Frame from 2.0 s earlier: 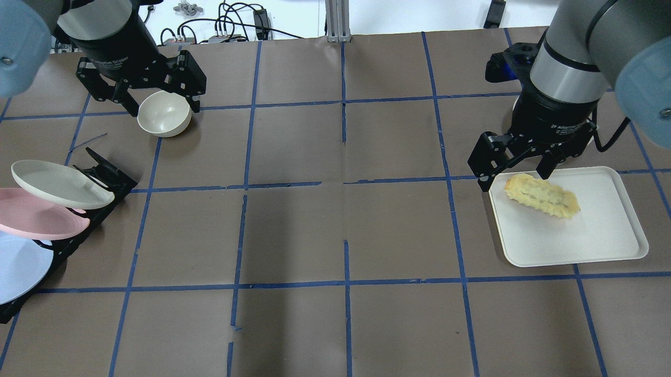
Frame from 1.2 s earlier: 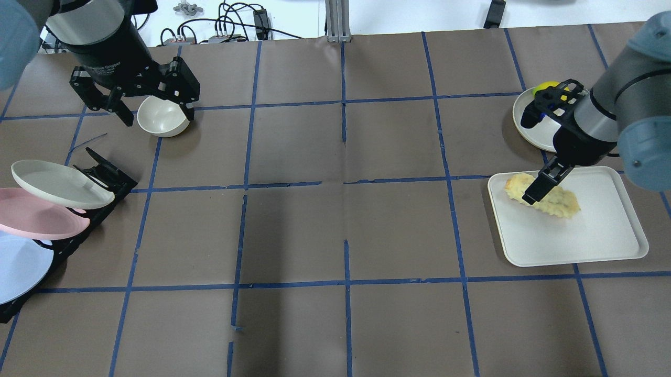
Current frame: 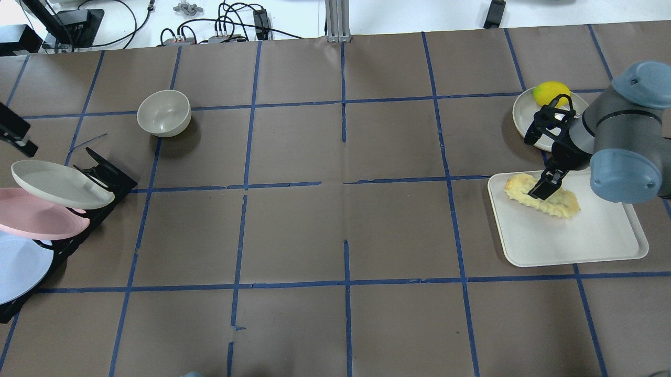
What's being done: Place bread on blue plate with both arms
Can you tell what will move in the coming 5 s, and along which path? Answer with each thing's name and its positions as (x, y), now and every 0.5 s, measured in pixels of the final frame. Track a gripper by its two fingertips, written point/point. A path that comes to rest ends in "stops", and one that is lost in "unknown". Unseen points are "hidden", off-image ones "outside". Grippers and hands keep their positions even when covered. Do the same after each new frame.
yellow bread: (542, 196) (541, 198) (548, 190) (555, 181) (562, 172) (524, 175) stops
blue plate: (6, 267) (6, 267) (6, 267) (6, 267) (6, 267) (6, 267) (6, 267) (5, 266) (3, 265) (0, 264) (30, 263)
robot's left gripper: outside outside outside outside outside outside outside outside outside outside (27, 226)/(30, 226)
robot's right gripper: (530, 194)/(545, 168) (522, 199)/(537, 176) (534, 187)/(538, 182) (538, 163)/(540, 161) (533, 162)/(536, 160) (490, 161)/(494, 160) (492, 165)/(495, 164) (495, 163)/(498, 161) stops

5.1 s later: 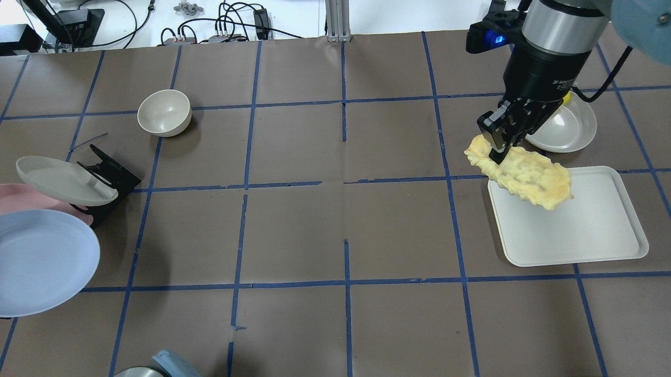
yellow bread: (520, 173) (519, 173) (513, 172) (470, 159) (388, 142) (365, 156) (355, 171) stops
blue plate: (35, 263) (198, 193) (277, 179) (313, 175) (333, 175) (339, 180) stops
robot's left gripper: (44, 218)/(47, 218) (166, 180)/(168, 180) (249, 166)/(252, 165) (283, 167)/(286, 166) (299, 166)/(302, 165) (294, 167)/(311, 162) (251, 156)/(285, 148) (211, 150)/(251, 144) (194, 137)/(240, 135) (164, 111)/(214, 120) (156, 120)/(206, 123)
robot's right gripper: (496, 160)/(499, 158) (495, 160)/(499, 159) (491, 162)/(495, 160) (445, 141)/(448, 139) (371, 132)/(374, 131) (351, 143)/(356, 141) (338, 151)/(356, 144) (350, 148)/(384, 131) (413, 128)/(450, 107) (505, 148)/(549, 125) (522, 188)/(568, 169)

